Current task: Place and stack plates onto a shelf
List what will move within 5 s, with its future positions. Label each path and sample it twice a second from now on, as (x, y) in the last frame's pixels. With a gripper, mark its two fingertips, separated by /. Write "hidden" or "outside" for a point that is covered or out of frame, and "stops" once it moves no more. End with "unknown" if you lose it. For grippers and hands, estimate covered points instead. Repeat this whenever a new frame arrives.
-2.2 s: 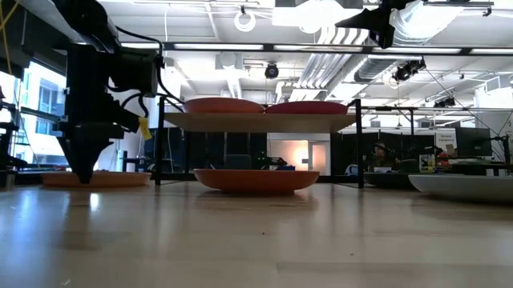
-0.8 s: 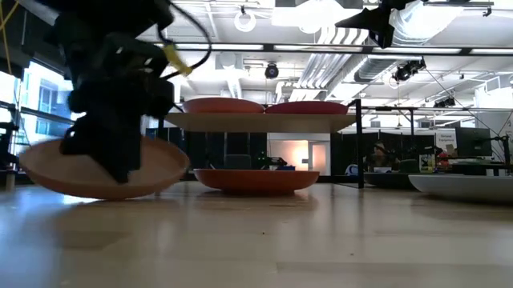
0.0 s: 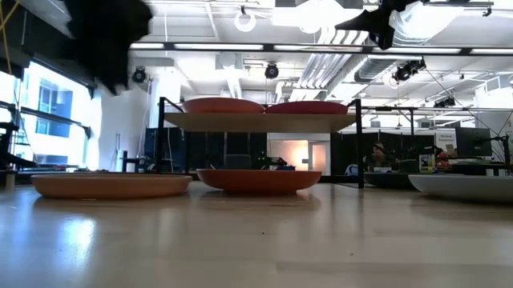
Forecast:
light orange plate: (111, 186) (111, 186) (111, 186) (112, 186) (96, 187) (105, 141) (131, 72) (157, 27) (185, 49) (212, 71) (226, 86)
robot's left gripper: (116, 96)/(126, 91) (45, 159)/(61, 159) (52, 183)/(70, 181) (44, 189)/(59, 187) (50, 188)/(51, 188) (62, 140)/(62, 140) (91, 73)/(91, 73) (124, 48)/(124, 48) (148, 37)/(148, 37) (195, 64)/(195, 64) (195, 94)/(195, 94)
robot's right gripper: outside/(336, 26) (328, 14)/(330, 40) stops

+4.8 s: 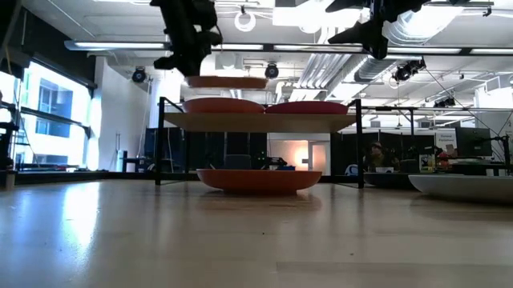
light orange plate: (227, 82) (226, 90) (229, 98) (224, 102) hidden hidden hidden hidden hidden hidden hidden
robot's left gripper: (196, 88)/(196, 88) (196, 94)/(196, 94) (198, 99)/(198, 99) (194, 105)/(194, 105) (193, 106)/(193, 106) (197, 111)/(198, 111) (195, 111)/(198, 111) (192, 108)/(200, 106) (193, 98)/(203, 95) outside outside
robot's right gripper: (326, 14)/(329, 40) (326, 15)/(329, 40) (325, 17)/(329, 42) (325, 17)/(329, 42) (325, 17)/(329, 42) (325, 17)/(329, 42) (325, 18)/(329, 42) (325, 18)/(329, 42) (325, 18)/(329, 42) outside/(317, 17) outside/(315, 6)

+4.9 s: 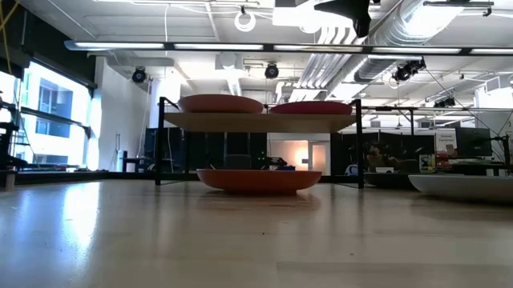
robot's left gripper: outside outside outside outside outside outside outside (199, 1)/outside stops
robot's right gripper: outside/(315, 7) outside/(314, 3) outside/(314, 2) outside/(314, 2) outside/(350, 10) outside outside outside outside outside outside

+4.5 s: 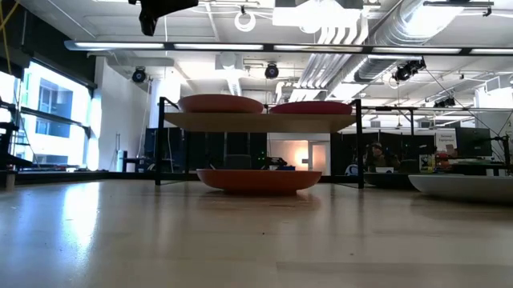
pale yellow plate: hidden hidden hidden hidden hidden hidden hidden hidden (426, 69) (340, 35) (305, 49)
robot's left gripper: (199, 2)/outside (199, 4)/outside (198, 7)/outside (198, 7)/outside (198, 7)/outside (198, 7)/outside (198, 7)/outside (198, 7)/outside (198, 7)/outside (198, 7)/outside outside
robot's right gripper: outside outside outside outside outside outside outside outside (504, 40)/(504, 40) (373, 7)/(373, 7) (329, 42)/(329, 42)

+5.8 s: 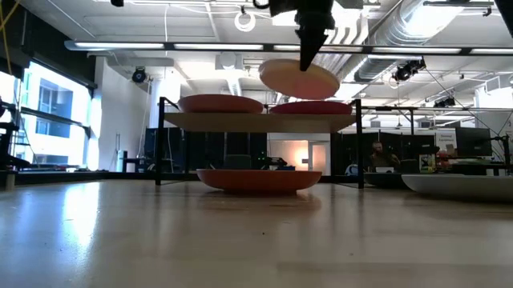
pale yellow plate: (299, 79) (305, 98) (310, 98) (310, 98) hidden hidden hidden hidden hidden hidden hidden
robot's left gripper: outside outside outside outside outside outside outside outside (179, 4)/outside stops
robot's right gripper: (305, 71)/(305, 71) (309, 92)/(309, 92) (317, 94)/(317, 94) (318, 94)/(318, 94) (311, 83)/(312, 82) (287, 51)/(290, 55) (319, 32)/(325, 41) (357, 67)/(364, 69) (378, 104)/(379, 104) (361, 113)/(361, 113) (352, 118)/(352, 118)

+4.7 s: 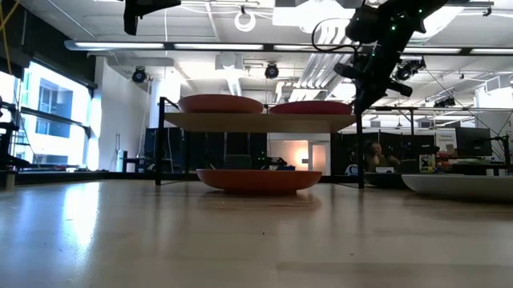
red plate: (310, 108) (308, 108) (301, 108) stops
robot's left gripper: (182, 2)/outside (182, 2)/outside (181, 4)/outside (180, 2)/outside outside outside (197, 39)/(203, 31) (187, 90)/(187, 90) (185, 105)/(185, 105) (183, 107)/(183, 107) (179, 108)/(179, 108)
robot's right gripper: (356, 113)/(356, 113) (348, 116)/(348, 116) (342, 113)/(342, 113) (360, 106)/(360, 106) (335, 9)/(335, 9) outside outside stops

